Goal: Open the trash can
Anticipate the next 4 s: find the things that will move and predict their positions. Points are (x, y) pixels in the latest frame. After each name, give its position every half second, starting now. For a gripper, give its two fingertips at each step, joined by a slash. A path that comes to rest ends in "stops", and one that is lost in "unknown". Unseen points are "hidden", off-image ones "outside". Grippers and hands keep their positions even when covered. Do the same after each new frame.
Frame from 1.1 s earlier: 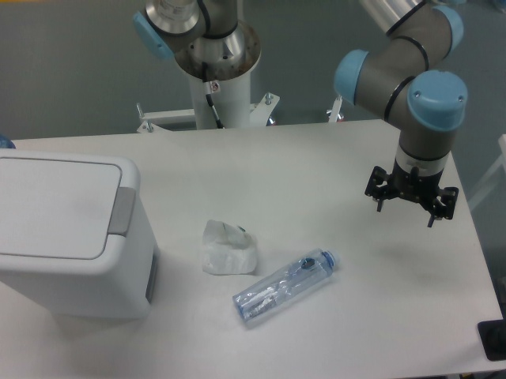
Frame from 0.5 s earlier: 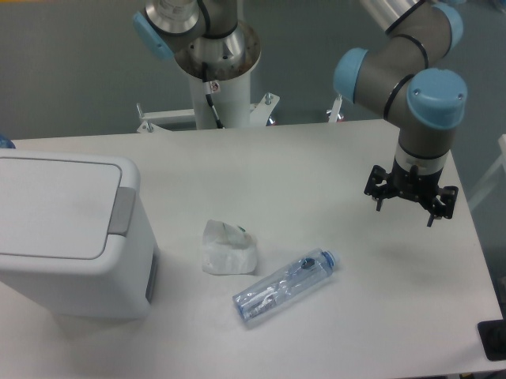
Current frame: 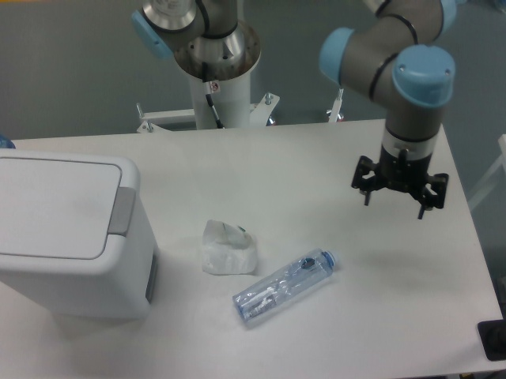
white trash can lid: (54, 207) (54, 207) (54, 207) (54, 207) (54, 207) (54, 207) (31, 182) (2, 161) (2, 175)
black two-finger gripper: (366, 205)/(420, 219) (313, 212)/(370, 221) (255, 218)/(317, 224) (182, 220)/(248, 227) (127, 220)/(195, 228) (121, 217)/(188, 225) (124, 220)/(190, 227) stops

